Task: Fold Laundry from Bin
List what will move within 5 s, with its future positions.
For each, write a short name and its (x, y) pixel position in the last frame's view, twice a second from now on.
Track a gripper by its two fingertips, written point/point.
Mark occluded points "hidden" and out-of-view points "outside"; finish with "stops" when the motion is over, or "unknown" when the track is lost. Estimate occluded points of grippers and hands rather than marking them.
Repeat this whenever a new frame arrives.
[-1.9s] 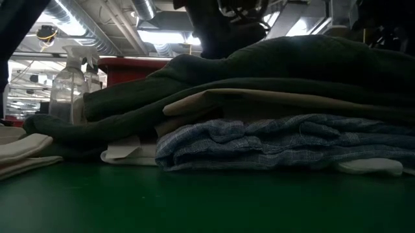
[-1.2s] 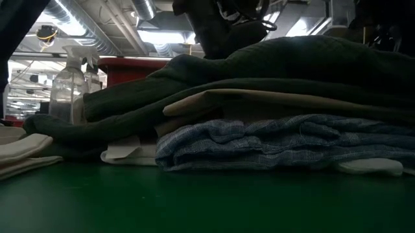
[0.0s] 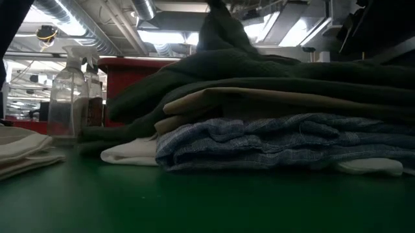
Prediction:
dark green garment: (246, 79) (241, 74) (246, 68) (239, 91) (233, 111) (233, 114) stops
robot's left gripper: (218, 8)/(218, 8) outside (94, 5)/(94, 5) outside outside outside outside (136, 39)/(141, 33) (171, 70)/(176, 64) (175, 76)/(179, 72) (169, 87)/(178, 78)
robot's right gripper: (360, 32)/(348, 48) (360, 32)/(348, 47) (374, 51)/(361, 65) (379, 53)/(365, 68) (379, 53)/(366, 68) (379, 53)/(365, 68) (377, 54)/(364, 68) (374, 54)/(361, 68) stops

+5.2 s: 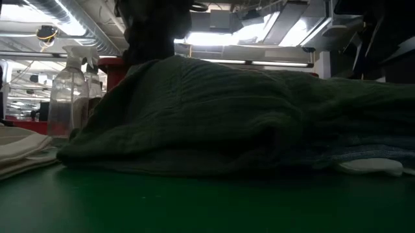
dark green garment: (233, 116) (233, 116) (232, 116) (225, 118) (220, 120) (222, 120) (222, 120) (224, 120) (227, 120) (230, 120) (231, 120)
folded blue plaid garment: (289, 143) (289, 143) (289, 143) (289, 143) (289, 143) (289, 143) (289, 143) (290, 143) (295, 143) (300, 144) (300, 144)
folded white cloth: (253, 157) (253, 157) (253, 157) (253, 157) (253, 157) (253, 157) (253, 157) (254, 157) (260, 158) (265, 158) (265, 158)
robot's left gripper: (168, 90)/(174, 84) (158, 89)/(158, 89) (156, 90)/(156, 90) (115, 93)/(115, 93) (81, 92)/(82, 92) (80, 91)/(87, 92) (55, 84)/(61, 89) (60, 87)/(65, 87) (100, 49)/(98, 26) (99, 135)/(82, 140) (97, 181)/(87, 190)
robot's right gripper: (373, 54)/(361, 68) (352, 50)/(341, 61) (337, 85)/(330, 88) (342, 104)/(341, 104) (344, 106)/(343, 106) (346, 106)/(345, 106) (349, 106)/(343, 107) (376, 111)/(363, 113) (368, 79)/(356, 84) (362, 57)/(350, 71) (362, 57)/(349, 71)

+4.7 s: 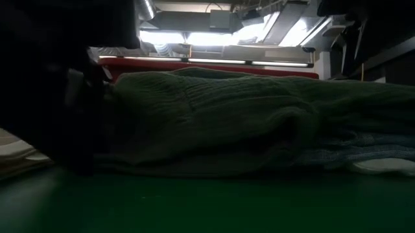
dark green garment: (230, 120) (231, 120) (233, 106) (236, 93) (237, 88) stops
robot's left gripper: (103, 166)/(89, 179) (97, 175)/(95, 177) (123, 81)/(123, 81) (142, 60)/(142, 60) (141, 74)/(142, 73) (143, 77)/(147, 74) (142, 85)/(151, 81) (148, 82)/(156, 74) (179, 60)/(186, 45) (194, 44)/(201, 28) (195, 44)/(202, 27)
robot's right gripper: (362, 57)/(349, 71) (362, 57)/(349, 70) (362, 57)/(349, 70) (359, 54)/(346, 68) (369, 51)/(354, 67) (380, 37)/(364, 55) (400, 32)/(379, 53) outside outside outside outside

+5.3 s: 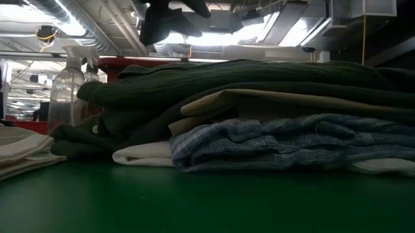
dark green garment: (237, 89) (237, 89) (237, 89) (237, 89) (238, 88) (237, 86) (220, 80) (204, 74) (194, 69) (193, 69) (189, 78)
robot's left gripper: (201, 36)/(208, 18) (201, 24)/(208, 3) (203, 0)/outside (217, 54)/(226, 34) (220, 89)/(231, 76) (216, 85)/(227, 72) (167, 63)/(170, 55) (103, 31)/(104, 26) (89, 25)/(89, 20) (87, 23)/(87, 19) (85, 17)/(85, 11)
robot's right gripper: outside outside outside outside outside (327, 37)/(327, 37) (235, 6)/(235, 6) outside outside (143, 5)/(143, 5) (145, 13)/(150, 10)

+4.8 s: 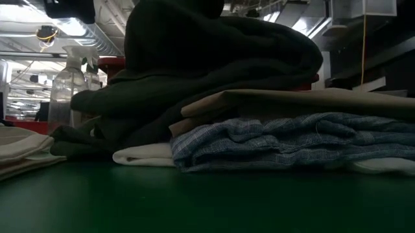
dark green garment: (193, 71) (182, 89) (182, 89) (182, 89) (182, 89) (182, 89) (182, 92) (182, 96) (181, 101) stops
robot's left gripper: (91, 24)/(91, 19) outside outside (153, 27)/(155, 23) (149, 41)/(151, 38) (143, 48)/(148, 38) (146, 57)/(149, 52) (118, 70)/(118, 70) (97, 93)/(97, 93) (93, 76)/(97, 74) (126, 60)/(131, 57)
robot's right gripper: (145, 9)/(148, 7) (148, 16)/(153, 12) outside (232, 8)/(228, 16) (234, 6)/(229, 15) (234, 6)/(229, 15) (236, 8)/(230, 16) (265, 69)/(256, 69) (266, 78)/(257, 77) stops

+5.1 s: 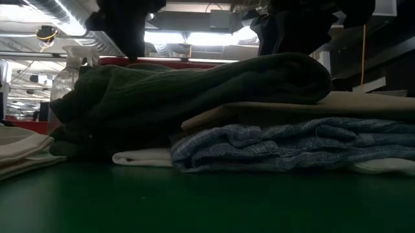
dark green garment: (180, 100) (180, 99) (180, 99) (180, 99) (180, 99) (180, 99) (180, 99) (180, 97) (182, 87) (200, 64) (243, 63)
robot's left gripper: (135, 62)/(140, 59) (134, 75)/(140, 73) (137, 74)/(141, 73) (148, 57)/(150, 54) (168, 44)/(171, 40) (170, 43)/(172, 39) (174, 35)/(177, 30) (171, 30)/(174, 25) (174, 29)/(176, 24) stops
robot's right gripper: (266, 78)/(257, 77) (271, 50)/(263, 54) (328, 24)/(322, 32) (350, 33)/(351, 46) (330, 31)/(333, 52) (307, 18)/(317, 57) (274, 57)/(290, 91) (262, 61)/(272, 84) (249, 27)/(251, 33) outside/(267, 2) (321, 21)/(322, 23)

